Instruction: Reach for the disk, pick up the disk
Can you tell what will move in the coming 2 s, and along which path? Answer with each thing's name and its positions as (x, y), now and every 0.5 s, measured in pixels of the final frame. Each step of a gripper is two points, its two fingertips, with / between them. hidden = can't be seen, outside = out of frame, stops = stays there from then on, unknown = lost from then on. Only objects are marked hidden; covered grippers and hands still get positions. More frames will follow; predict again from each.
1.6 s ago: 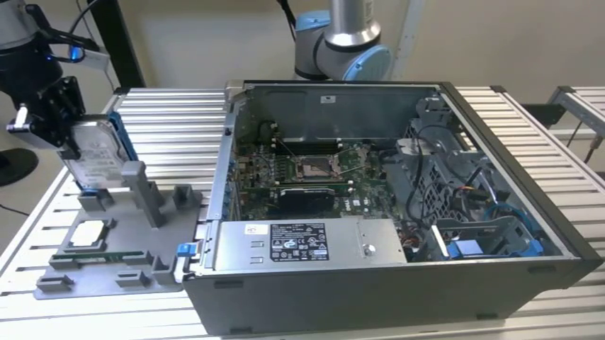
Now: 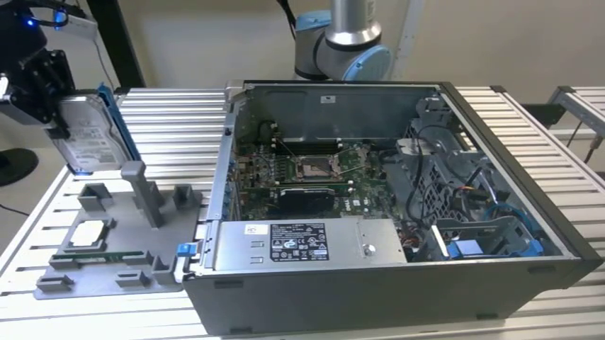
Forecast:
hard disk in blue caddy: (95, 131) (92, 125) (88, 117) (84, 110) (80, 103)
gripper: (70, 140)/(70, 140) (67, 133)/(67, 133) (63, 126)/(63, 126) (59, 120)/(59, 120) (55, 113)/(55, 113)

